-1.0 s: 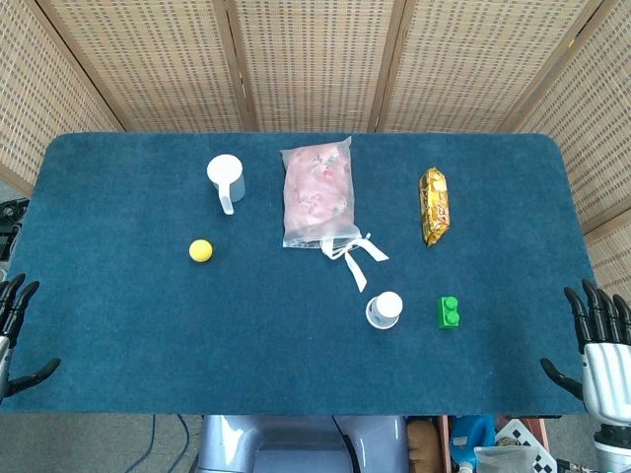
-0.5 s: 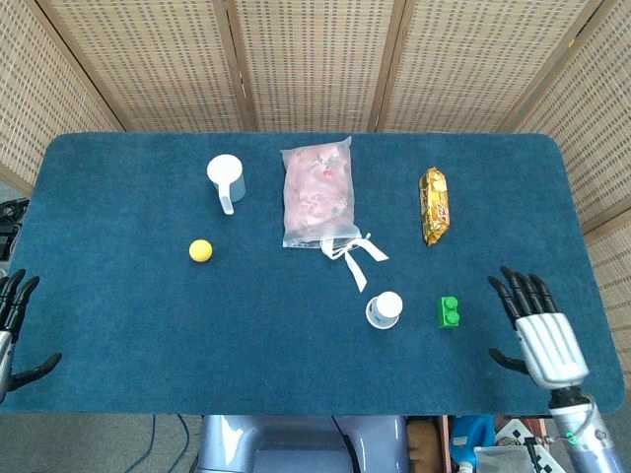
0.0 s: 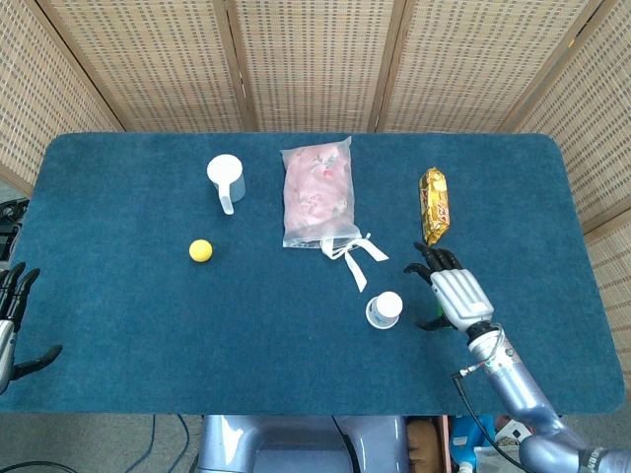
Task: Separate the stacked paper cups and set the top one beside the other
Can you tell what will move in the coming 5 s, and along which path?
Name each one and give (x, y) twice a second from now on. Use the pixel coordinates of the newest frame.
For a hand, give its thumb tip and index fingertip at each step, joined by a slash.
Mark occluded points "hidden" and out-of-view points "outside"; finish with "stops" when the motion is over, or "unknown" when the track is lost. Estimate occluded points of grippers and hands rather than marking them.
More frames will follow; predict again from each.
white paper cup (outer): (385, 309) (385, 309) (385, 309) (383, 309) (381, 309) (377, 305) (382, 297) (384, 295) (366, 295) (349, 300) (346, 301)
white paper cup (inner): (384, 310) (384, 310) (384, 310) (383, 310) (380, 310) (376, 306) (381, 298) (385, 297) (386, 297) hidden (386, 297)
right robot hand: (416, 324)/(404, 271) (394, 322)/(385, 274) (389, 319)/(381, 281) (387, 318)/(381, 290) (385, 319)/(379, 290) (384, 317)/(378, 287) (387, 310)/(382, 279) (389, 307)/(384, 277) (375, 308)/(368, 276) (354, 311)/(346, 281) (374, 310)/(357, 248)

